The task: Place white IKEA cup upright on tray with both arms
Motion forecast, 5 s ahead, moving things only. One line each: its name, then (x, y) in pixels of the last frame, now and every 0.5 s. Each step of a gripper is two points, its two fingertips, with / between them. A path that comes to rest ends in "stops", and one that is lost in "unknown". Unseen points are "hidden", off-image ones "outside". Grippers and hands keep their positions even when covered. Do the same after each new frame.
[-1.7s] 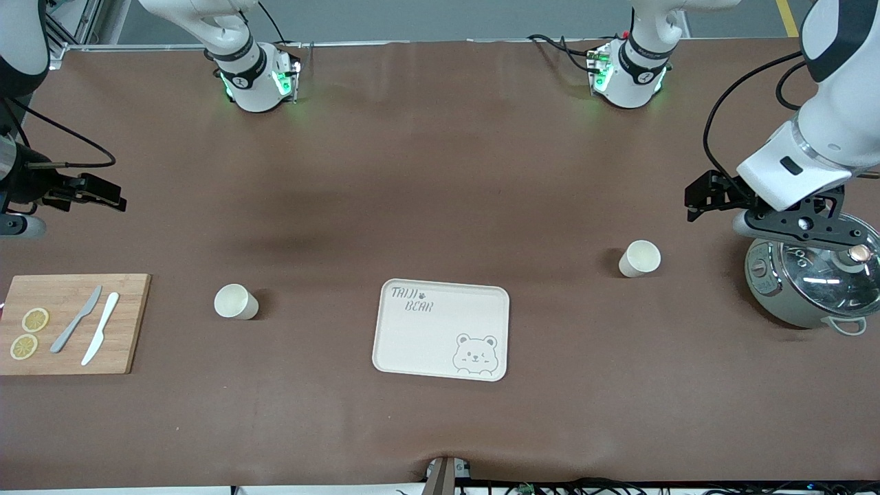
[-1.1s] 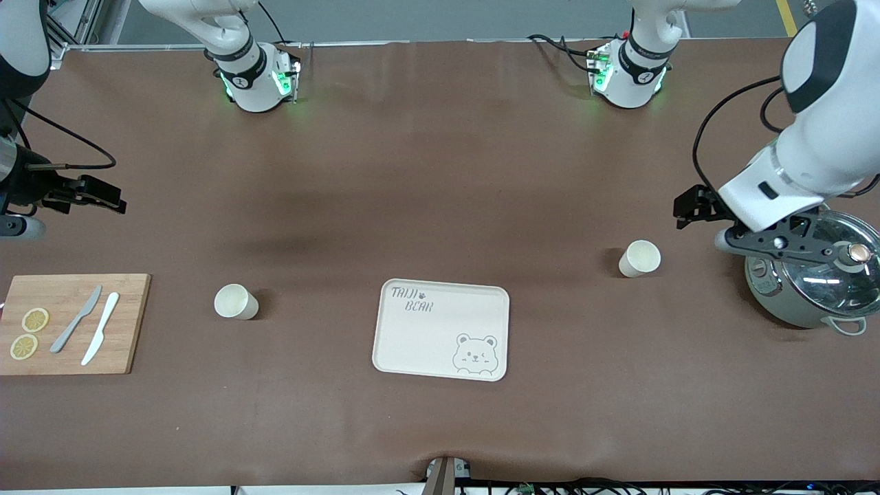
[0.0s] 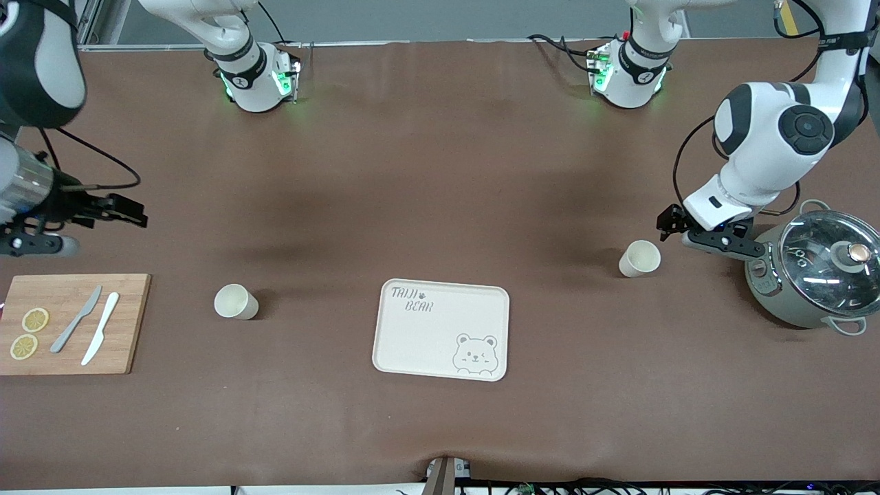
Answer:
white cup: (639, 258) (639, 258) (639, 258) (639, 258) (641, 261) (639, 270) (615, 281) (558, 287) (503, 292) (484, 297) (484, 299)
robot's left gripper: (664, 235)/(706, 245) (655, 241)/(694, 250) (646, 250)/(684, 259) (640, 255)/(676, 263) (646, 260)/(662, 264) (654, 272)/(656, 273) (630, 284)/(631, 284) (567, 288)/(569, 288) (507, 293)/(509, 293) (494, 298)/(496, 298) (496, 299)/(497, 299)
robot's right gripper: (97, 224)/(145, 223) (153, 267)/(197, 265) (171, 296)/(212, 294) (190, 303)/(230, 301) (195, 307)/(234, 304) (200, 309)/(237, 306) (210, 309)/(239, 306) (227, 307)/(231, 307) (218, 305)/(219, 305) (212, 307)/(214, 307) (223, 306)/(225, 306)

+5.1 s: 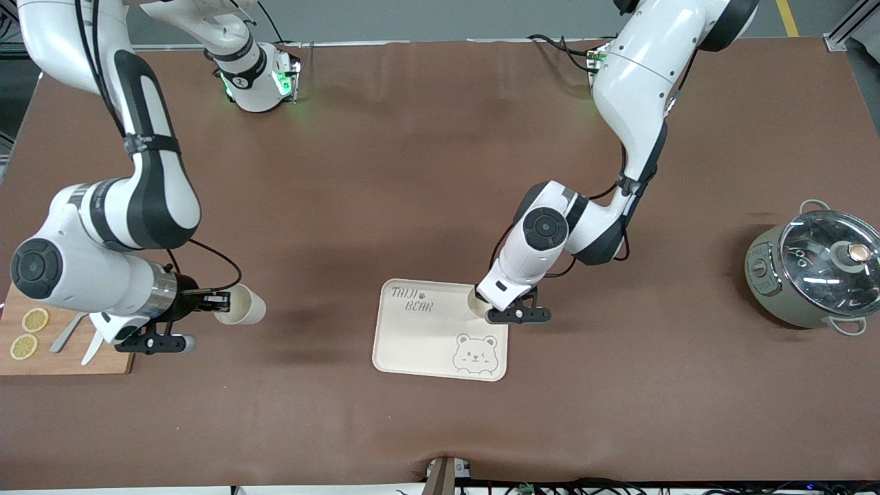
white cup: (242, 305) (311, 296) (370, 301) (405, 304) (412, 308) stops
robot's left gripper: (497, 300)/(498, 300) (501, 302)/(502, 302) (499, 305)/(503, 305) (486, 308)/(517, 306) (499, 298)/(540, 293) (589, 320)/(634, 317) (673, 313)/(723, 313) (706, 260)/(761, 258) (734, 226)/(792, 222) (747, 221)/(807, 220) (733, 213)/(790, 215)
robot's right gripper: (227, 306)/(229, 306) (297, 294)/(298, 294) (357, 297)/(358, 298) (395, 298)/(396, 299) (403, 306)/(404, 307) (405, 305)/(405, 306) (403, 305)/(404, 306) (404, 305)/(405, 305) (392, 299)/(415, 310) (384, 296)/(416, 312) (367, 271)/(405, 288)

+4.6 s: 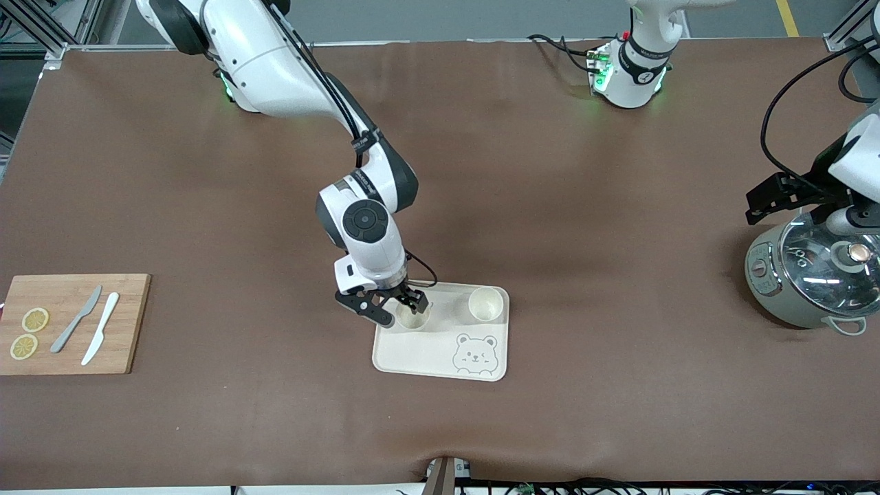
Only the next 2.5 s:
robot's left gripper: (747, 221)/(807, 220) (724, 206)/(779, 210) (717, 201)/(772, 205) (721, 201)/(776, 205) (727, 202)/(783, 205) (733, 205)/(791, 207)
robot's right gripper: (382, 293)/(415, 309) (354, 256)/(394, 273) (256, 218)/(303, 234) (116, 183)/(169, 190) (29, 194)/(87, 194) (37, 199)/(94, 199)

